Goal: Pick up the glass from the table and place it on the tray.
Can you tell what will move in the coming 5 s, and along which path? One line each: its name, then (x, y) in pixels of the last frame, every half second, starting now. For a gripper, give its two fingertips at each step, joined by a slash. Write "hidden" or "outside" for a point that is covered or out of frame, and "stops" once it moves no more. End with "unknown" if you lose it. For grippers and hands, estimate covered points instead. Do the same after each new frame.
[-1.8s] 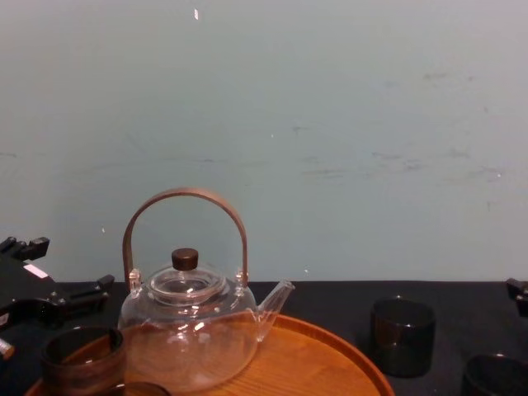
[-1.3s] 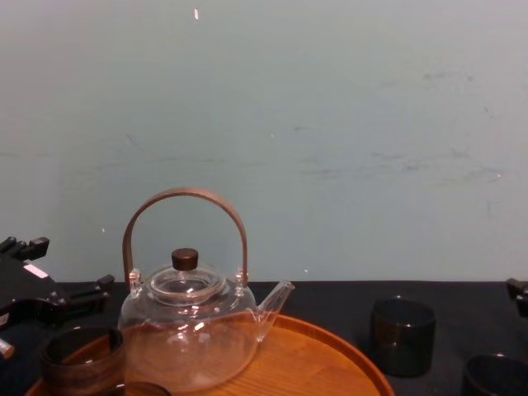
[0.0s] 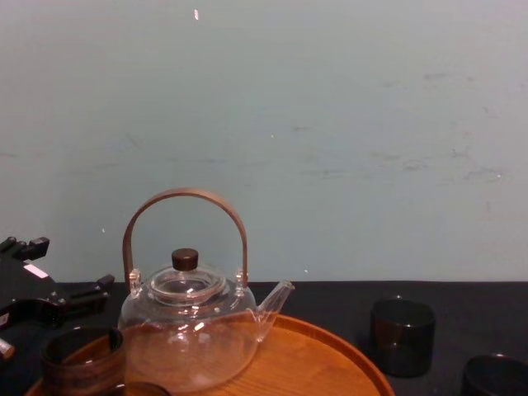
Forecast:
dark tinted glass: (497, 394) (497, 394) (497, 394) (497, 394) (497, 394) (497, 394) (497, 394) (494, 394) (492, 394) (490, 391) (469, 367)
right gripper: outside outside outside outside outside outside outside (474, 394)/(521, 368) (473, 394)/(519, 368) (472, 392)/(517, 362) (454, 367)/(496, 333)

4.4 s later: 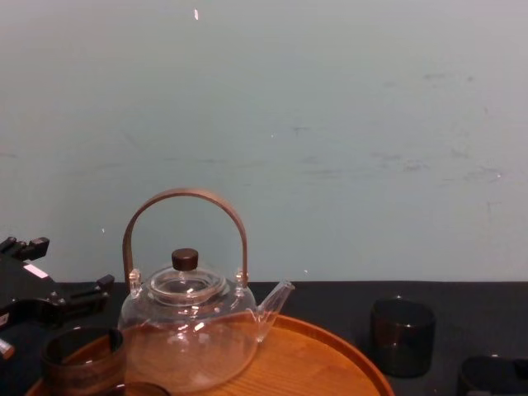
dark tinted glass: (492, 394) (484, 372) (408, 344) (334, 341) (285, 376) (274, 394) (271, 394) hidden hidden hidden hidden
right gripper: (473, 394)/(519, 368) (469, 374)/(512, 340) (395, 342)/(435, 304) (321, 340)/(358, 295) (267, 379)/(303, 335) (255, 394)/(291, 378) (254, 394)/(291, 394) (255, 394)/(292, 394) (255, 394)/(293, 394) (299, 394)/(339, 391) (365, 394)/(406, 379)

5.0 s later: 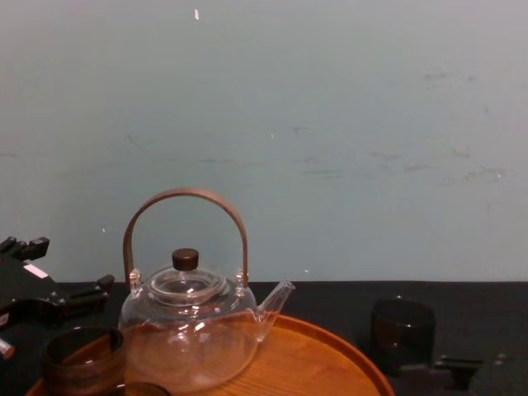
dark tinted glass: (403, 337) (403, 337) (403, 337) (403, 337) (403, 337) (403, 337) (403, 337) (401, 337) (399, 337) (398, 337) (401, 324)
right gripper: (365, 394)/(406, 379) (453, 378)/(487, 335) (460, 344)/(507, 318) (434, 332)/(485, 309) (411, 328)/(464, 305) (396, 328)/(447, 303) (383, 325)/(437, 301) (377, 328)/(430, 303) (375, 330)/(425, 304) (375, 329)/(423, 304) (380, 313)/(427, 292)

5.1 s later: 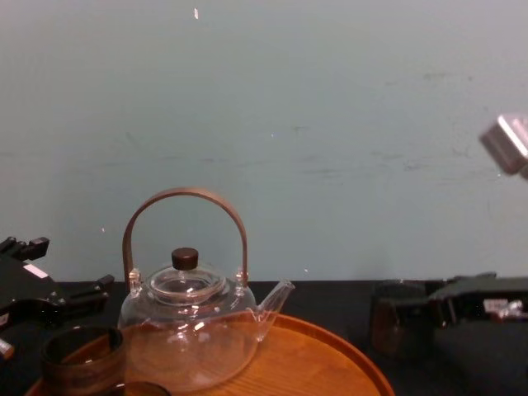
dark tinted glass: (402, 320) (408, 255) (354, 282) (317, 323) (314, 357) (313, 369) (314, 372) (311, 379) stops
right gripper: (382, 309)/(428, 289) (393, 244)/(437, 220) (340, 274)/(382, 242) (301, 316)/(342, 277) (297, 353)/(337, 312) (295, 366)/(336, 325) (296, 368)/(338, 326) (295, 370)/(340, 324) (307, 368)/(351, 323) (363, 360)/(406, 317) (420, 351)/(460, 311)

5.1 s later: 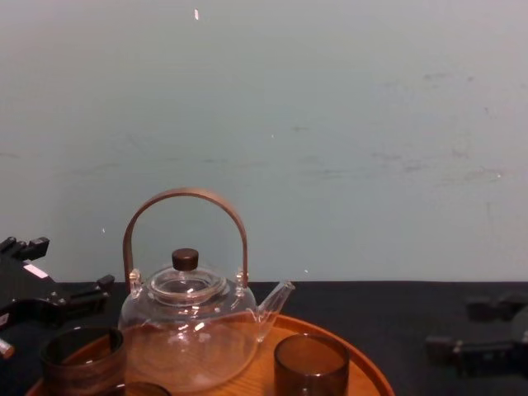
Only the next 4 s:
right gripper: (431, 350)/(471, 310) (468, 278)/(515, 251) (473, 260)/(526, 240) (466, 273)/(526, 256) (464, 278)/(523, 262) stops

